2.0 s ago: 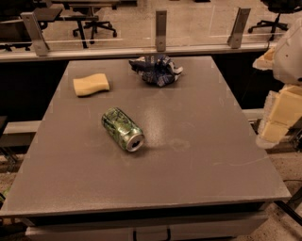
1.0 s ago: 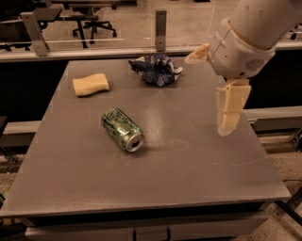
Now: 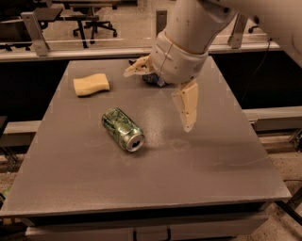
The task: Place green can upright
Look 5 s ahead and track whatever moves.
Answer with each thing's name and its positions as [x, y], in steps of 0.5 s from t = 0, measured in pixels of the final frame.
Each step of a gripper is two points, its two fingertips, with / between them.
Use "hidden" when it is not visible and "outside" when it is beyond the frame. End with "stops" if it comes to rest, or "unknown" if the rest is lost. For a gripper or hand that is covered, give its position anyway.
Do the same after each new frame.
robot gripper: [125, 75]/[187, 131] [107, 85]/[178, 131] [89, 96]/[168, 131] [86, 99]/[167, 129] [84, 103]/[166, 126] [78, 112]/[162, 119] [77, 122]/[159, 116] [79, 131]/[157, 116] [83, 139]/[157, 115] [87, 143]/[158, 115] [98, 146]/[154, 120]

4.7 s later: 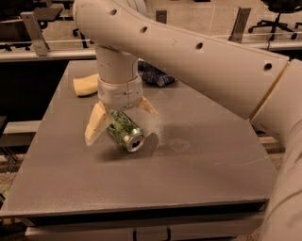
green soda can: [123, 129] [122, 129] [122, 126] [118, 122] [109, 117] [112, 111] [118, 107] [120, 105] [122, 103] [128, 103] [137, 104]
robot gripper: [88, 145]/[158, 115] [99, 144]/[151, 120] [105, 140]/[143, 123] [104, 134]/[135, 124] [91, 126]/[126, 125] [93, 114]/[127, 124] [98, 105]/[130, 123] [101, 101]/[130, 122] [103, 96]/[131, 121] [110, 94]/[135, 121] [123, 91]/[142, 120]

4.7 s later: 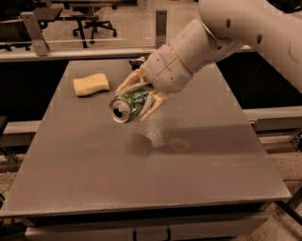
green soda can: [132, 104] [139, 104] [145, 102] [146, 97] [145, 94] [138, 92] [127, 92] [120, 94] [116, 96] [114, 98] [115, 102]
robot gripper: [115, 94]/[138, 121] [127, 90]/[144, 119] [139, 85]/[148, 116] [140, 79]/[146, 111] [141, 76]/[144, 107] [135, 74]/[135, 103] [125, 75]/[121, 100] [119, 77]/[111, 100] [117, 80]/[106, 101] [116, 83]/[104, 103] [117, 86]/[104, 105]

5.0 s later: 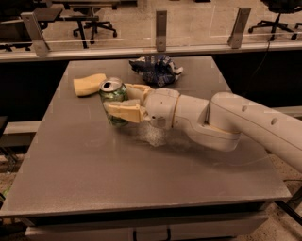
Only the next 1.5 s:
green soda can: [115, 102] [116, 105] [118, 106] [117, 107]
robot gripper: [117, 86]/[104, 105] [118, 88]/[106, 108] [120, 90]/[107, 109] [120, 91]/[106, 111]

